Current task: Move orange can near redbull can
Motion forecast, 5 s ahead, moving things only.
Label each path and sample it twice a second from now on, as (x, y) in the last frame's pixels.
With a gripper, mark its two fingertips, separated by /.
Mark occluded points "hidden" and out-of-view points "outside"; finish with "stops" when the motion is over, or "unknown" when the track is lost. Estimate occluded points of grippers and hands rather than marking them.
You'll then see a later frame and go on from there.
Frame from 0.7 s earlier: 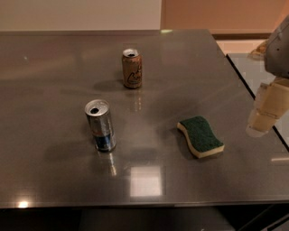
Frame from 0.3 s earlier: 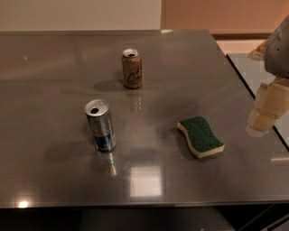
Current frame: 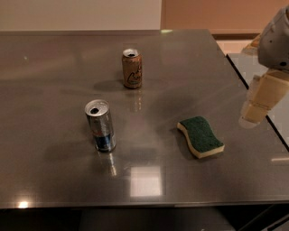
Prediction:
robot gripper: (247, 124)/(243, 52) (224, 101)/(228, 40) (197, 80)/(210, 29) (170, 71)/(187, 28) (150, 69)/(168, 32) (133, 71)/(151, 39) (117, 72)/(135, 47) (119, 70)/(131, 51) (121, 68)/(127, 54) (123, 69)/(128, 55) (124, 72)/(129, 55)

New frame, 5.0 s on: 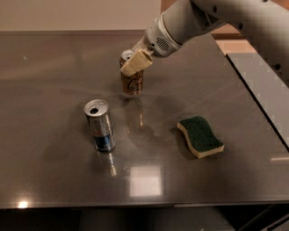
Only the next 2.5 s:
orange soda can: (132, 73) (130, 87) (128, 100) (126, 112) (124, 118) (123, 119)
robot gripper: (124, 72)/(129, 55) (124, 87)/(126, 66) (123, 102)/(123, 78) (121, 114)/(120, 88) (120, 121)/(118, 93) (119, 123)/(117, 96)

